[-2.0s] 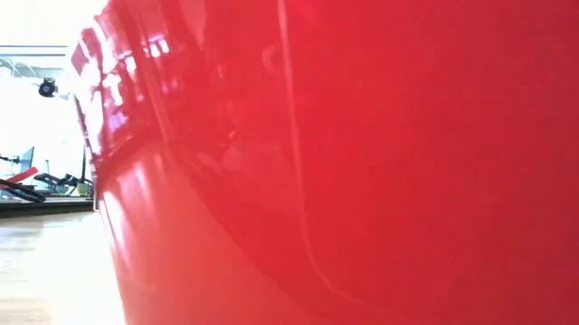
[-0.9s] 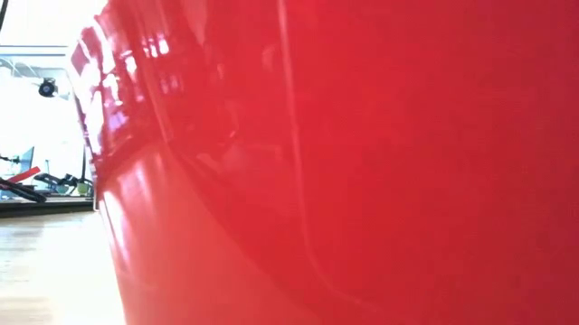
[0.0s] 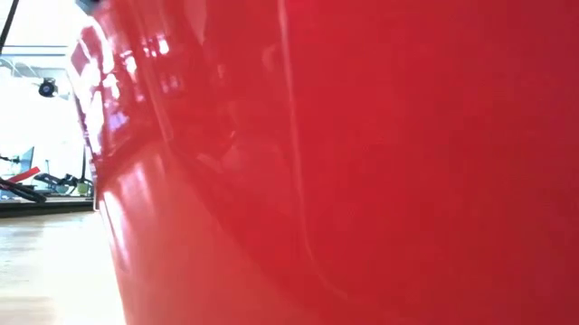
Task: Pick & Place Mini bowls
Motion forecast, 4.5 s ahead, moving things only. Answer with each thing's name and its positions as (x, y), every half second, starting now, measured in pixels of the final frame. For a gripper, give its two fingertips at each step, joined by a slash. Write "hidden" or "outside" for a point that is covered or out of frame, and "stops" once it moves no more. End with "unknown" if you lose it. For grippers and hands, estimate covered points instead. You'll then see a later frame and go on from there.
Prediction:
red mini bowl: (342, 162) (346, 163) (350, 164) (354, 164) (295, 163) (244, 148) (226, 75) (208, 3) (201, 45) (195, 88)
robot gripper: outside outside outside (187, 113)/(201, 104) (164, 95)/(177, 86) (147, 74)/(160, 66) (161, 40)/(171, 33) (175, 5)/(182, 0) (174, 44)/(181, 39) (173, 82)/(180, 79)

